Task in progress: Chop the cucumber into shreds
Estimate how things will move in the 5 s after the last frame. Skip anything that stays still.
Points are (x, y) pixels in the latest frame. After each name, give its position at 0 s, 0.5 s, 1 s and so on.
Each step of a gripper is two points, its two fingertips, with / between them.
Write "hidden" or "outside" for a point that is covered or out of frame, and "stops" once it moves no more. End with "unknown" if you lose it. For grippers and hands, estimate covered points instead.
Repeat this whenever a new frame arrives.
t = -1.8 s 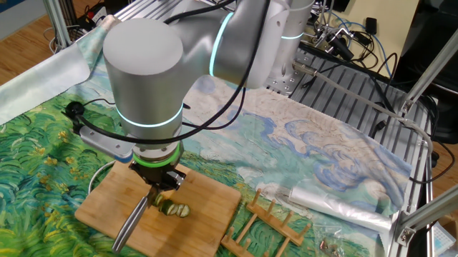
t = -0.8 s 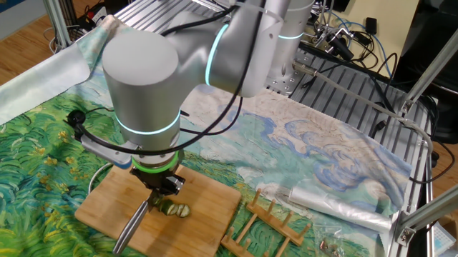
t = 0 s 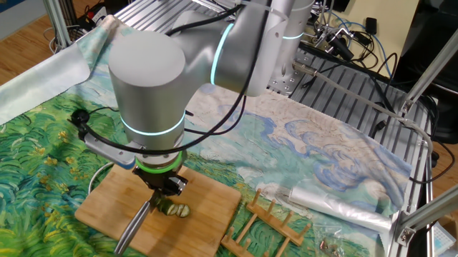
gripper: (164, 193)/(164, 193) (164, 191)/(163, 191) (163, 192)/(162, 192) (162, 194)/(162, 194) (162, 193)/(161, 193) (162, 189)/(162, 189) (162, 191)/(161, 191) (161, 193)/(161, 192) (162, 192)/(162, 192) (162, 191)/(161, 191) (169, 184)/(169, 184)

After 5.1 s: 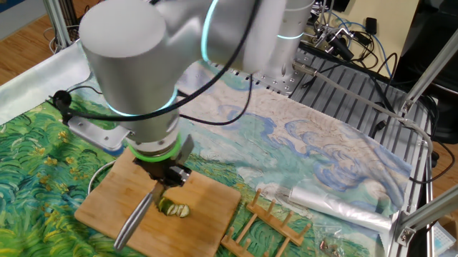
steel kitchen knife: (155, 192) (176, 193) (190, 204) (194, 209) (195, 210) (197, 208) (208, 211) (228, 223) (243, 230) stops
gripper: (169, 184)/(169, 184) (187, 181)/(187, 181) (203, 193)/(202, 192) (207, 200)/(207, 200) (207, 200)/(207, 200) (208, 199)/(207, 198) (208, 200)/(207, 200) (230, 212)/(230, 212) (247, 225)/(246, 224) (251, 222)/(250, 221) (248, 227)/(248, 227)

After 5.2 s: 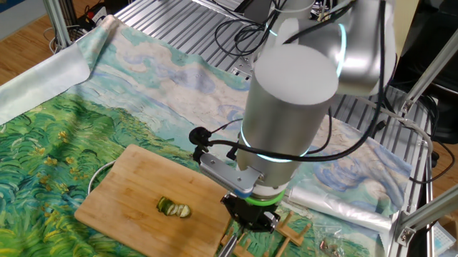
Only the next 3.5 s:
gripper: (247, 228)/(246, 228) (247, 230)/(246, 230) (246, 231)/(246, 231) (245, 232)/(245, 232) (250, 236)/(240, 229) (252, 227)/(238, 217) (240, 210)/(225, 201) (222, 204)/(206, 197)

